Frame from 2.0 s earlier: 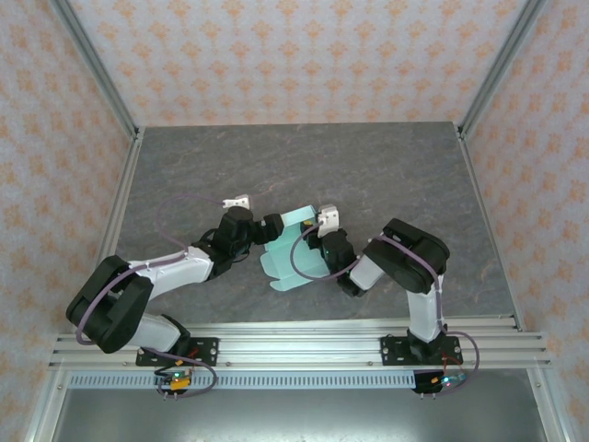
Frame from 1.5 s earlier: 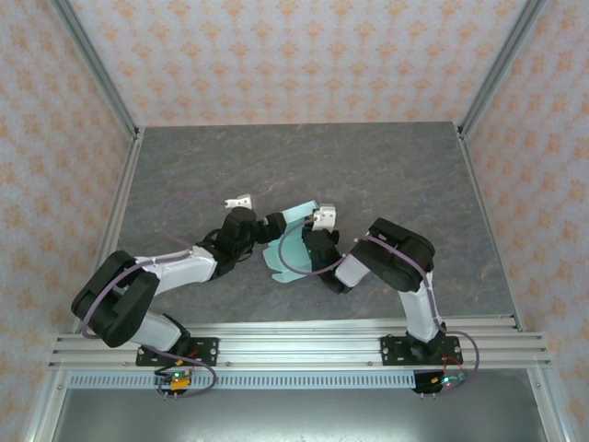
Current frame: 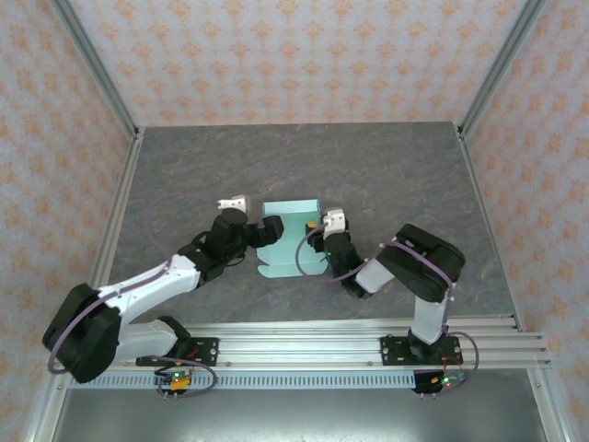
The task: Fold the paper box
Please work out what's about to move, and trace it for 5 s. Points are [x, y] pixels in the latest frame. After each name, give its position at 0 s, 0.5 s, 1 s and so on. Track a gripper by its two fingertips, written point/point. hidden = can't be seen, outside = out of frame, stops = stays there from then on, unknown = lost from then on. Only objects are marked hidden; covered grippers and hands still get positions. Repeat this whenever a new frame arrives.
mint green paper box: [292, 238] [293, 238] [293, 238] [293, 238] [293, 238] [293, 238] [293, 239] [296, 241] [298, 231] [307, 218] [310, 218]
robot's left gripper: [250, 226]/[278, 221] [232, 201]/[264, 196] [246, 186]/[277, 188] [281, 182]/[303, 204] [317, 189]/[332, 215] [319, 197]/[329, 214] [316, 208]/[324, 221] [316, 206]/[322, 216] [289, 181]/[299, 184] [289, 182]/[299, 180] [289, 188]/[302, 184]
robot's right gripper: [312, 220]/[332, 217] [325, 201]/[346, 195] [325, 173]/[351, 152] [343, 187]/[369, 178] [361, 177]/[391, 180] [360, 178]/[390, 180] [357, 180]/[387, 182] [356, 180]/[385, 182] [349, 183]/[370, 195] [330, 220]/[343, 232] [331, 221]/[332, 222]

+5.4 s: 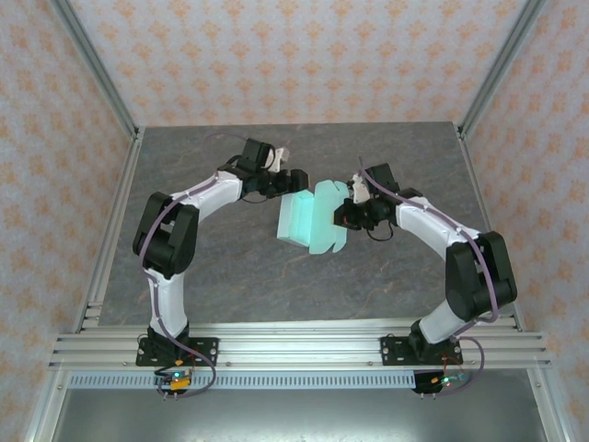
robot's left gripper: [289, 189]/[308, 185] [291, 195]/[305, 191] [293, 198]/[302, 196] [282, 200]/[298, 194] [251, 182]/[270, 177] [235, 218]/[256, 219] [266, 188]/[286, 197] [279, 198]/[291, 204] [289, 202]/[294, 204] [283, 217]/[288, 218] [283, 216]/[289, 216]
robot's right gripper: [334, 222]/[334, 222] [335, 220]/[336, 220] [334, 220]/[335, 220] [330, 219]/[331, 219] [333, 207]/[335, 205] [316, 210]/[320, 197] [347, 200]/[371, 192] [335, 228]/[353, 225] [334, 220]/[338, 220] [329, 217]/[342, 217] [335, 217]/[339, 218]

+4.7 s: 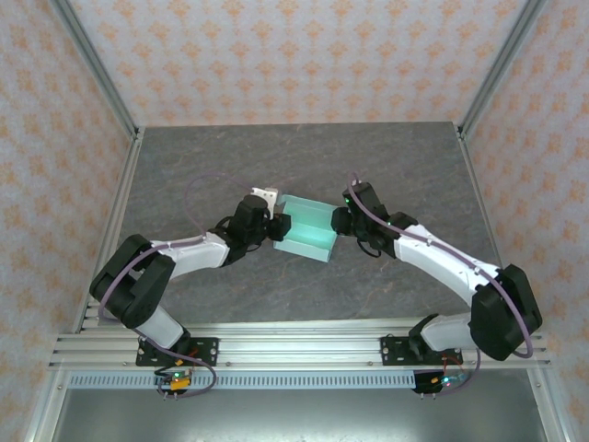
mint green paper box: [307, 227] [308, 227] [309, 235] [312, 237] [312, 237] [312, 237] [313, 239] [314, 242] stops
robot's left gripper: [283, 217]/[289, 218] [285, 221]/[291, 222] [279, 227]/[290, 228] [269, 232]/[290, 235] [219, 206]/[246, 193] [264, 215]/[283, 192] [286, 220]/[297, 204] [285, 225]/[301, 205] [277, 237]/[297, 213] [286, 242]/[300, 226] [285, 242]/[300, 231]
robot's right gripper: [337, 218]/[345, 219] [332, 215]/[336, 216] [332, 226]/[338, 228] [341, 232]/[354, 236] [359, 190]/[382, 207] [336, 193]/[353, 217] [330, 202]/[341, 220] [327, 204]/[337, 221] [325, 208]/[336, 225] [322, 211]/[332, 226] [328, 223]/[345, 238]

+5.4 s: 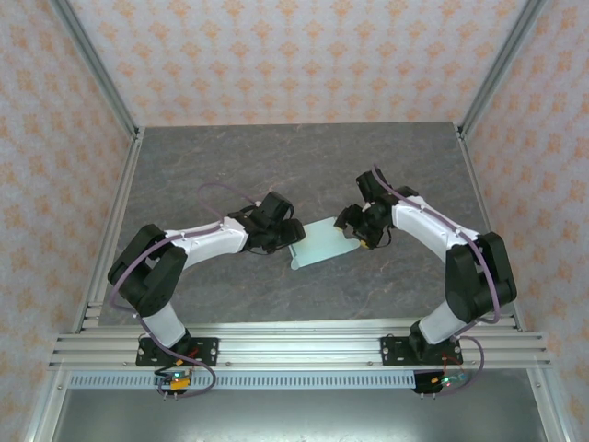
mint green paper box: [319, 242] [318, 244] [316, 244] [318, 242] [317, 241] [314, 239] [311, 233] stops
robot's left gripper: [282, 242]/[299, 235] [278, 240]/[295, 238] [279, 239]/[293, 235] [287, 235]/[296, 232] [288, 234]/[294, 230] [284, 232]/[288, 229] [278, 231]/[289, 224] [265, 219]/[286, 229] [286, 224]/[297, 250] [299, 224]/[303, 245] [303, 223]/[305, 236]
robot's right gripper: [340, 229]/[359, 241] [341, 238]/[358, 247] [343, 232]/[362, 240] [330, 230]/[348, 239] [330, 229]/[347, 240] [325, 231]/[339, 244] [323, 229]/[329, 237] [322, 223]/[328, 234] [324, 225]/[330, 235] stops

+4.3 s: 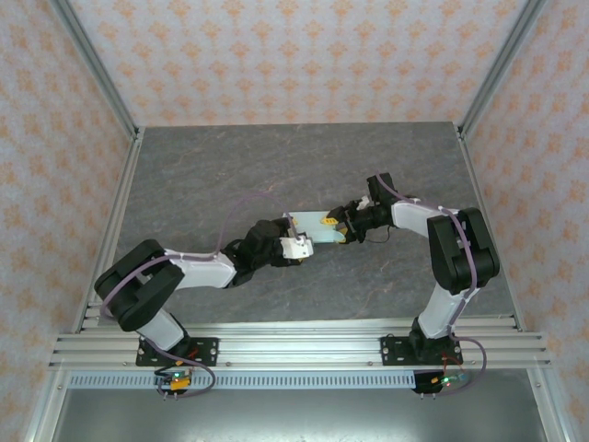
robot's left gripper: [295, 224]/[301, 248] [302, 223]/[304, 237] [301, 227]/[301, 240] [293, 231]/[294, 245] [299, 229]/[300, 244] [300, 226]/[300, 248] [302, 215]/[305, 242] [254, 196]/[284, 216] [260, 213]/[281, 225] [269, 211]/[284, 220] [278, 210]/[285, 214]
robot's right gripper: [324, 225]/[330, 236] [326, 223]/[331, 235] [329, 221]/[338, 240] [346, 201]/[360, 218] [342, 242]/[361, 240] [334, 235]/[353, 226] [336, 235]/[355, 225] [339, 229]/[354, 223] [339, 236]/[352, 231] [336, 226]/[345, 222] [336, 221]/[338, 220]

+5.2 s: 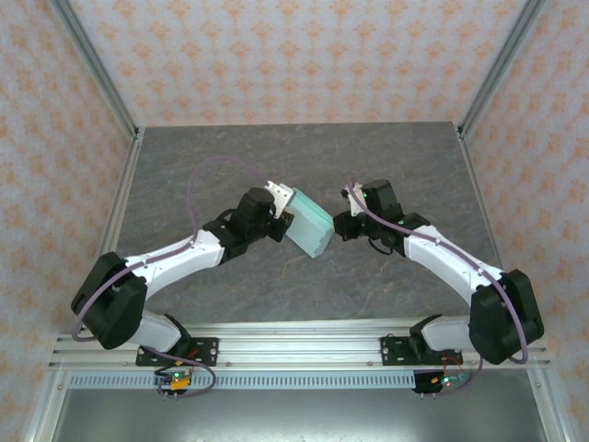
mint green paper box: [307, 223] [307, 224] [305, 227] [304, 227] [303, 227] [304, 227] [304, 227] [303, 228] [302, 229] [304, 233] [311, 241]
robot's left gripper: [283, 210]/[290, 214] [266, 196]/[290, 207] [262, 199]/[283, 208] [265, 197]/[288, 208] [264, 195]/[283, 204] [271, 192]/[292, 205] [265, 200]/[281, 213] [277, 201]/[285, 209] [282, 203]/[283, 203] [282, 207]/[282, 207] [281, 219]/[281, 219]

